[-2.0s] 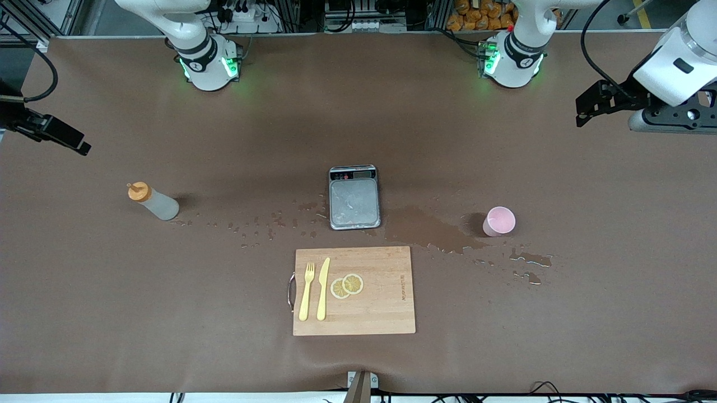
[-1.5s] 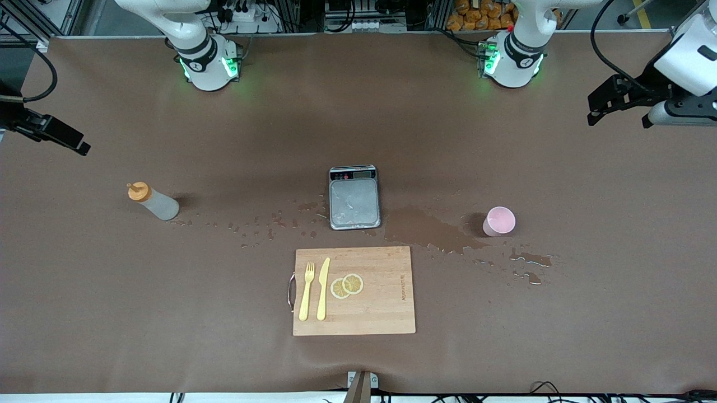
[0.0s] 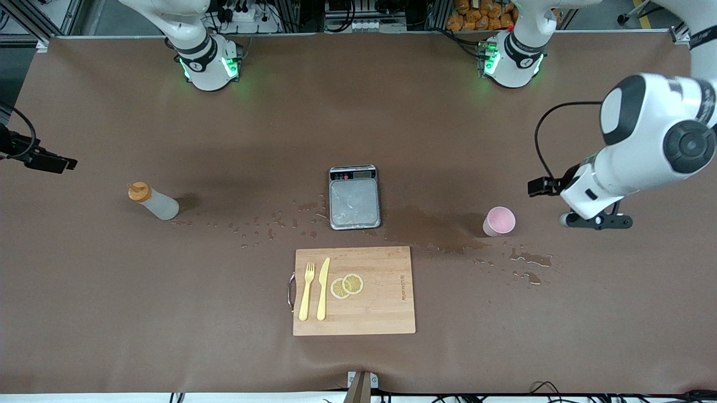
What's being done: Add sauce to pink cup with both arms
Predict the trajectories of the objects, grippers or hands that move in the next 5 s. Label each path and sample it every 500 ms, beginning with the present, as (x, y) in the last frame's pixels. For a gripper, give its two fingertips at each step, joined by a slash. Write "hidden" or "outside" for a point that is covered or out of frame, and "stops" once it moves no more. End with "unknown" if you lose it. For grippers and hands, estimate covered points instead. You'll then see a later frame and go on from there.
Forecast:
pink cup: (499, 222) (499, 222) (499, 222) (499, 222) (499, 222) (499, 222) (499, 223) (483, 216) (441, 202) (392, 192) (366, 190)
robot's left gripper: (533, 193)/(570, 194) (519, 212)/(553, 213) (507, 221)/(539, 222) (502, 219)/(532, 220) (497, 218)/(526, 219) (500, 219)/(516, 219) (507, 221)/(508, 221) (502, 219)/(503, 219) (454, 201)/(455, 201) (401, 187)/(402, 187) (369, 191)/(370, 190)
robot's right gripper: (39, 145)/(74, 164) (48, 149)/(72, 170) (65, 160)/(78, 183) (80, 170)/(80, 197) (100, 176)/(101, 205) (119, 180)/(122, 208) (134, 186)/(137, 213) (144, 188)/(146, 215) (153, 190)/(156, 215) (158, 194)/(160, 209) (159, 194)/(161, 209)

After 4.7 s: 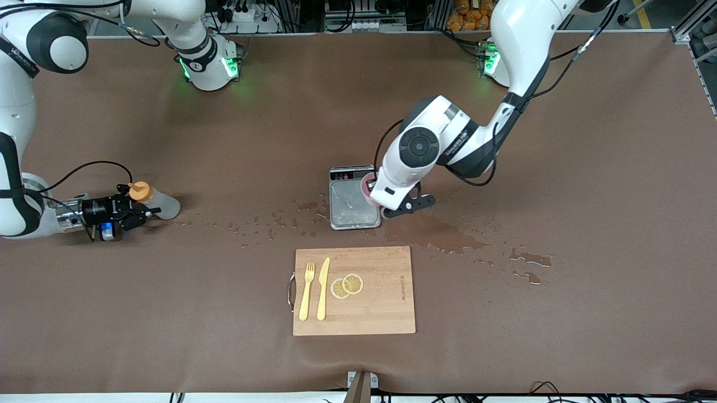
pink cup: (373, 188) (359, 192) (347, 195) stops
sauce bottle with orange cap: (156, 201) (157, 205) (158, 207) (162, 207) (179, 205) (209, 202) (241, 196) (263, 189) (279, 179) stops
robot's left gripper: (384, 186)/(386, 186) (360, 192)/(361, 192) (355, 190)/(356, 190) (347, 195)/(364, 190) (353, 199)/(384, 189) (430, 214)/(465, 203) (516, 203)/(556, 197) (544, 175)/(590, 174) (565, 137)/(614, 138) (586, 117)/(636, 117) (585, 118)/(634, 119)
robot's right gripper: (158, 194)/(160, 208) (160, 197)/(163, 212) (159, 199)/(164, 215) (161, 199)/(168, 216) (179, 194)/(187, 211) (201, 191)/(207, 208) (234, 183)/(238, 200) (250, 176)/(252, 193) (265, 166)/(265, 182) stops

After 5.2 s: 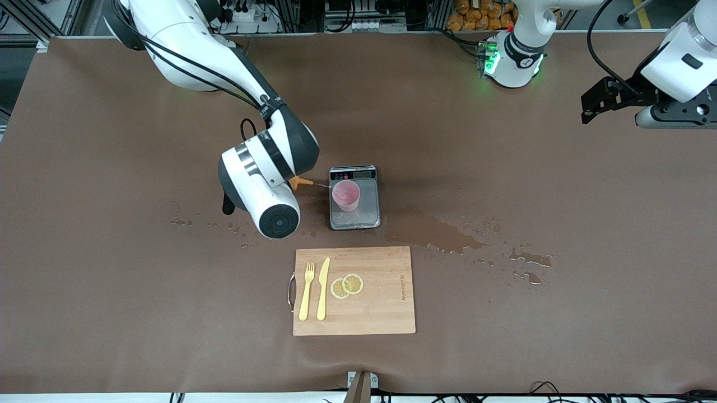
sauce bottle with orange cap: (281, 176) (281, 176) (245, 181) (209, 185) (173, 189) (138, 190) (133, 190) (147, 190) (156, 192) stops
robot's left gripper: (585, 120)/(634, 121) (592, 122)/(641, 122) (592, 122)/(641, 122) (592, 122)/(641, 122) (595, 123)/(643, 122) stops
robot's right gripper: (264, 165)/(262, 180) (264, 166)/(262, 180) (248, 173)/(249, 186) (206, 178)/(211, 193) (162, 179)/(170, 193) (134, 181)/(143, 196) (133, 184)/(140, 197) (148, 182)/(155, 196) (151, 184)/(157, 198) (131, 183)/(141, 208) (97, 183)/(109, 208)

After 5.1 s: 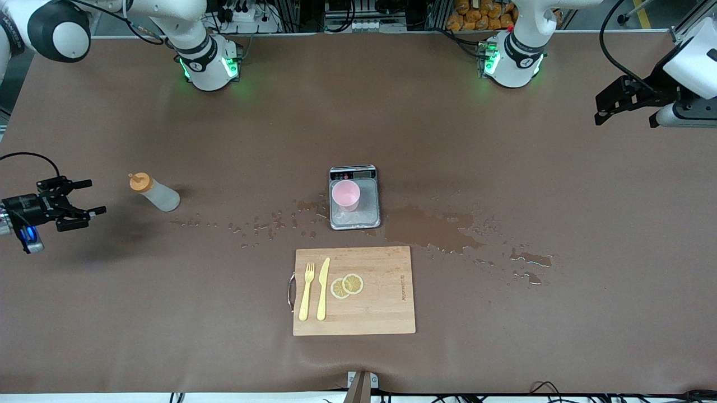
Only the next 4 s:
robot's right gripper: (92, 183)/(105, 208) (78, 181)/(98, 204) (80, 177)/(107, 195) (103, 174)/(135, 189) (92, 148)/(129, 161) (48, 124)/(86, 136) (34, 138)/(75, 150) (34, 140)/(81, 150) (28, 143)/(76, 152)

